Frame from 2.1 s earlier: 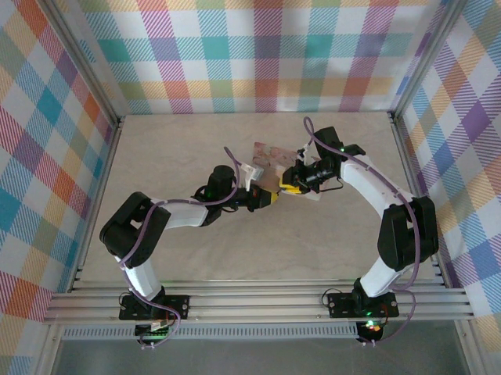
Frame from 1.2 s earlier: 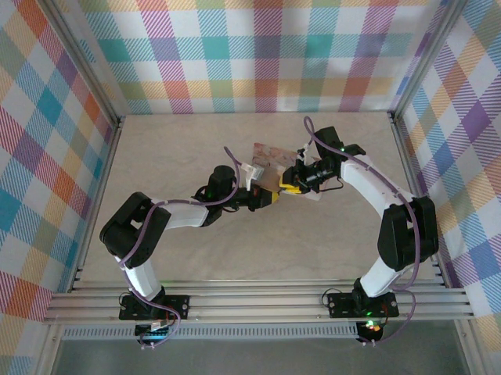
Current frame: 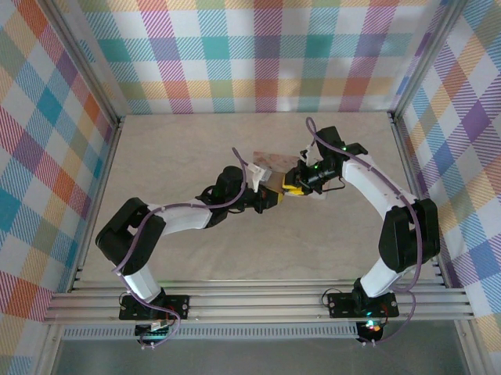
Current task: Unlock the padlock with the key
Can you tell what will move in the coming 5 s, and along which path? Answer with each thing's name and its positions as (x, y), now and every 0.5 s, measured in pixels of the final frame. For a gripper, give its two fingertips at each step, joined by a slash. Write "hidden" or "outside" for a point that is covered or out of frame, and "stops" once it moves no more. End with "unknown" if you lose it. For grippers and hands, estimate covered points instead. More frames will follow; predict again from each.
small blue padlock: (286, 191) (284, 190) (281, 207) (280, 210) (279, 209) hidden hidden hidden hidden hidden hidden
small metal key: (283, 195) (283, 192) (279, 210) (277, 213) (276, 213) (276, 215) (275, 217) (271, 218) (269, 215) (270, 212) (273, 207)
robot's left gripper: (282, 196)/(282, 196) (281, 193)/(281, 193) (277, 215)/(277, 215) (276, 214)/(276, 214) (274, 217)/(274, 217) (276, 216)/(276, 216) (273, 217)/(273, 217) (269, 218)/(269, 218) (267, 218)/(267, 218) (266, 217)/(266, 217) (269, 209)/(270, 209)
robot's right gripper: (283, 187)/(287, 190) (282, 186)/(286, 189) (279, 208)/(283, 209) (277, 207)/(284, 210) (277, 205)/(287, 211) (279, 202)/(289, 208) (282, 207)/(294, 209) (279, 202)/(292, 203) (281, 200)/(290, 201) (283, 197)/(288, 198) (282, 194)/(286, 196)

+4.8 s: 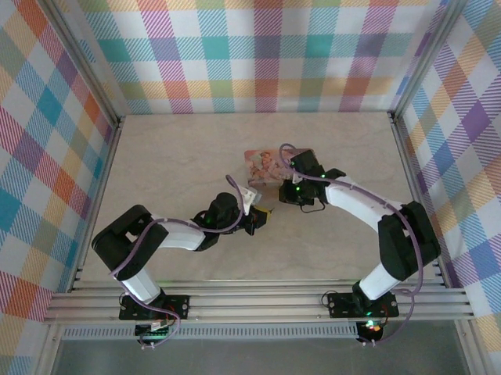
small metal key: (272, 210) (275, 203) (277, 198) (276, 196) stops
robot's left gripper: (268, 213)/(268, 213) (272, 203)/(272, 203) (273, 199)/(273, 199) (273, 198)/(273, 198) (274, 198)/(274, 198) (275, 196)/(275, 196) (275, 198)/(275, 198) (273, 196)/(273, 196) stops
robot's right gripper: (282, 197)/(287, 197) (279, 191)/(283, 194) (278, 191)/(282, 193) stops

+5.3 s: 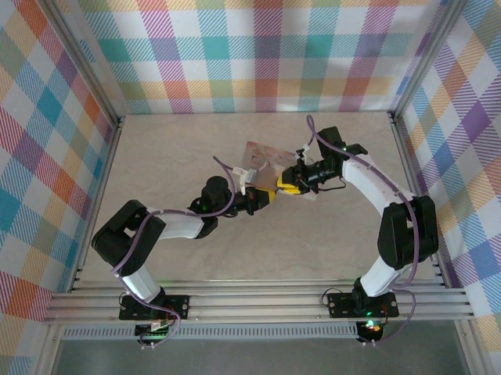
pink illustrated box: (282, 170) (279, 172) (283, 172) (286, 175) (287, 176) (287, 177) (287, 176) (288, 180) stops
small blue padlock: (280, 190) (279, 189) (281, 189) (284, 193) (285, 201) (284, 205) hidden hidden hidden (290, 216) hidden
small metal key: (276, 191) (276, 191) (280, 191) (282, 195) (283, 204) hidden hidden hidden hidden (287, 218) hidden
robot's left gripper: (274, 193)/(274, 194) (273, 194)/(273, 194) (276, 191)/(276, 191) (280, 194)/(280, 194) (282, 206)/(283, 206) (283, 209)/(283, 209) (285, 215)/(285, 215) (287, 218)/(287, 218) stops
robot's right gripper: (279, 186)/(282, 189) (278, 186)/(281, 189) (279, 186)/(283, 189) (281, 188)/(284, 191) (282, 200)/(286, 202) (282, 203)/(286, 205) (278, 205)/(287, 208) (280, 209)/(292, 215) (288, 211)/(300, 218) (287, 208)/(297, 215) (286, 207)/(295, 214)

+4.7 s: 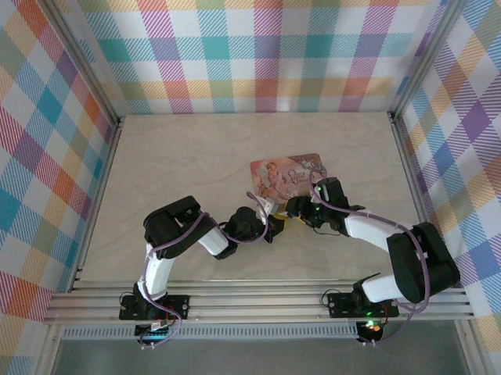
pink illustrated box: (290, 181) (290, 181) (290, 181) (290, 181) (291, 182) (291, 182) (292, 183) (297, 185) (299, 184) stops
small blue padlock: (290, 216) hidden hidden hidden hidden hidden hidden (306, 223) hidden hidden hidden
small metal key: (287, 218) hidden hidden hidden hidden hidden hidden (301, 226) hidden hidden hidden
robot's left gripper: (285, 219)/(285, 219) (286, 220)/(286, 220) (291, 223)/(291, 223) (287, 222)/(287, 222) (289, 219)/(289, 219) (289, 221)/(290, 221) (289, 222)/(289, 222) (267, 197)/(278, 205) (256, 196)/(267, 202) (246, 194)/(258, 199) (210, 182)/(230, 185)
robot's right gripper: (287, 208)/(296, 214) (286, 208)/(294, 213) (287, 208)/(295, 214) (290, 211)/(294, 213) (286, 212)/(296, 221) (291, 216)/(295, 220) (293, 218)/(293, 218) (303, 220)/(303, 220) (308, 215)/(309, 216) (317, 205)/(318, 206) (308, 190)/(309, 190)

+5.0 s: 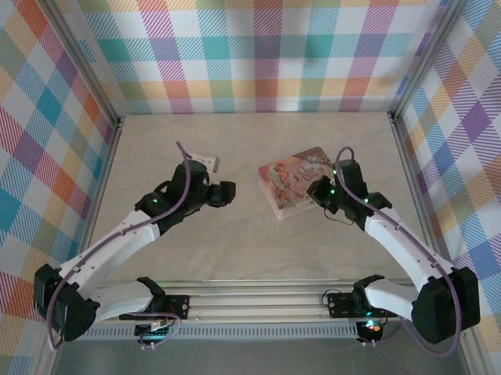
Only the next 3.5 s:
small blue padlock: hidden (243, 189) (225, 203) stops
small metal key: hidden (241, 195) (225, 210) stops
robot's left gripper: (211, 182)/(230, 186) (169, 188)/(199, 185) (157, 206)/(187, 201) (159, 187)/(190, 184) (153, 191)/(182, 188) (161, 192)/(188, 190) (159, 186)/(185, 184) (160, 184)/(186, 183)
robot's right gripper: (309, 190)/(309, 191) (241, 189)/(242, 189) (219, 197)/(231, 196) (225, 177)/(249, 171) (310, 182)/(339, 178) (334, 192)/(362, 194) (335, 184)/(361, 186) (334, 178)/(361, 180)

